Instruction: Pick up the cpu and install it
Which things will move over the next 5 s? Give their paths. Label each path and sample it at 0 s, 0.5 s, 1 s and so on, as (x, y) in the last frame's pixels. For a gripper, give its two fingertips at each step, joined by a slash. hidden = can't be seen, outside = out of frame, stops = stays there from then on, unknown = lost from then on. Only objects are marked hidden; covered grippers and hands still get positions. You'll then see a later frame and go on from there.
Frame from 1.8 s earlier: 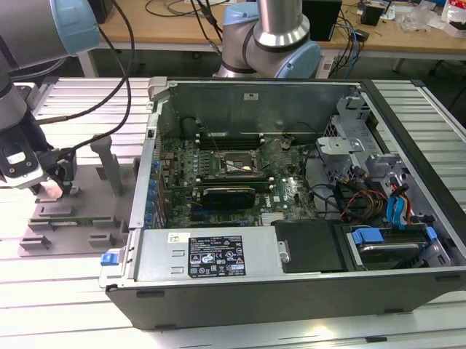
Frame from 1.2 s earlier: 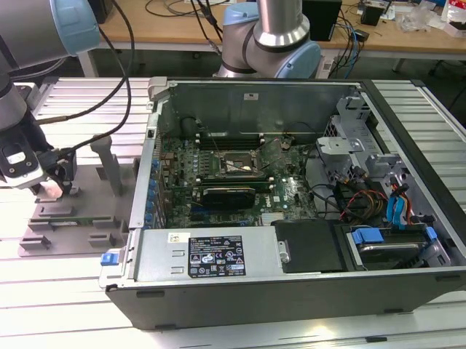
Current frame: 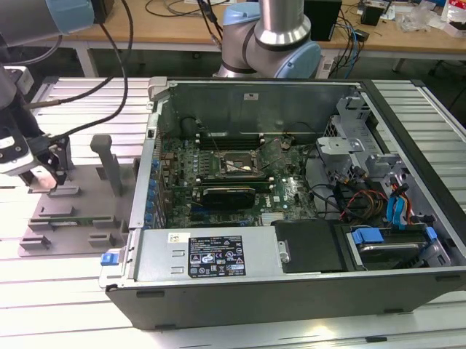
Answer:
square silver CPU: (44, 182) (40, 177) (35, 172) (30, 166) (24, 158) (18, 149) (12, 140) (9, 133) (5, 126) (1, 119) (8, 117)
gripper: (66, 184)/(40, 185) (62, 178)/(36, 179) (59, 174)/(32, 175) (57, 170)/(29, 171) (52, 161)/(23, 162) (45, 151)/(16, 152) (40, 143)/(10, 144) (32, 130)/outside (27, 123)/outside (29, 122)/outside (38, 122)/(5, 123)

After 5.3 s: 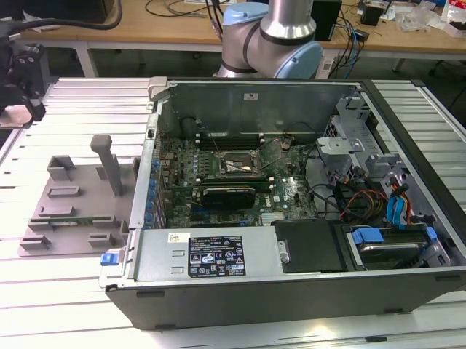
square silver CPU: (14, 117) (21, 117) (29, 117) (38, 117) (46, 117) (53, 117) (61, 117) (70, 117) (78, 116) (92, 116) (105, 116)
gripper: (43, 122)/(10, 123) (51, 122)/(18, 123) (58, 122)/(25, 123) (64, 122)/(32, 123) (72, 122)/(40, 123) (80, 122)/(47, 122) (87, 122)/(55, 122) (94, 122)/(62, 122) (102, 121)/(70, 122) (114, 121)/(82, 122) (125, 121)/(94, 122)

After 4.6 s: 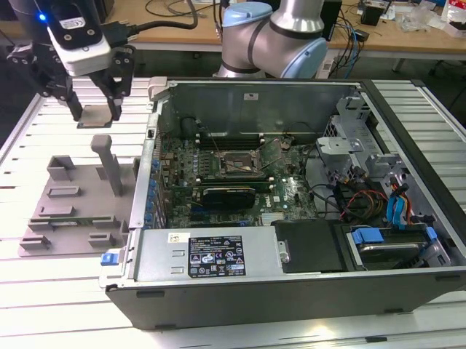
square silver CPU: (95, 116) (107, 116) (120, 116) (133, 116) (148, 116) (163, 116) (178, 116) (194, 116) (209, 116) (222, 116) (227, 117)
gripper: (116, 121)/(85, 122) (128, 121)/(97, 122) (143, 121)/(112, 122) (153, 121)/(122, 121) (166, 121)/(135, 121) (176, 120)/(146, 121) (188, 120)/(158, 121) (204, 120)/(174, 121) (222, 120)/(192, 120) (239, 120)/(209, 120) (244, 121)/(216, 121)

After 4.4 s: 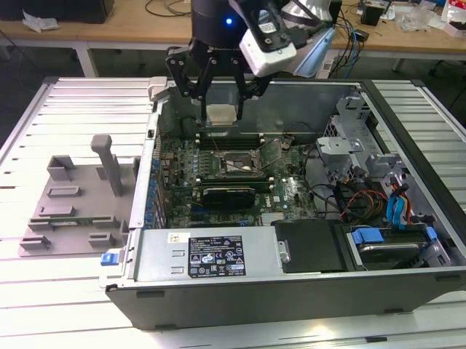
square silver CPU: (221, 116) (226, 117) (231, 118) (236, 118) (240, 119) (242, 120) (242, 125) stops
gripper: (235, 120)/(206, 120) (243, 120)/(215, 121) (245, 123)/(218, 123) (246, 124)/(220, 124) (250, 123)/(225, 122) (253, 122)/(228, 122) (253, 127)/(228, 127) stops

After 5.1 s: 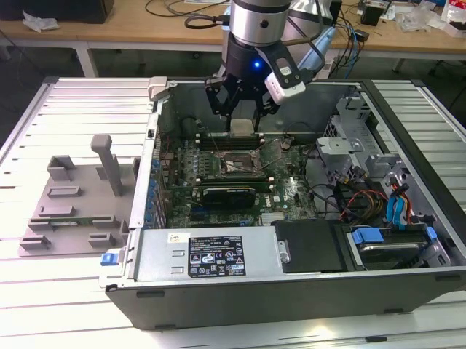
gripper: (252, 130)/(229, 131) (252, 130)/(229, 131) (252, 130)/(229, 131) (253, 131)/(230, 130) (253, 132)/(230, 129) (254, 134)/(231, 127) (254, 135)/(233, 126) (254, 136)/(234, 126) (254, 137)/(235, 126) (253, 138)/(237, 126) (252, 140)/(239, 126)

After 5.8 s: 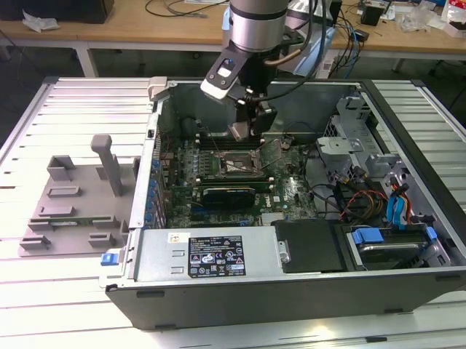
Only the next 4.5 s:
square silver CPU: (243, 131) (244, 131) (244, 132) (243, 133) (243, 137) (242, 141) (241, 144) (241, 146) (242, 148) (242, 151)
gripper: (251, 141)/(242, 126) (250, 142)/(244, 126) (249, 143)/(245, 127) (248, 144)/(244, 128) (247, 148)/(244, 131) (247, 151)/(243, 135) (247, 154)/(243, 138) (246, 157)/(243, 141) (246, 159)/(243, 143) (245, 162)/(242, 146)

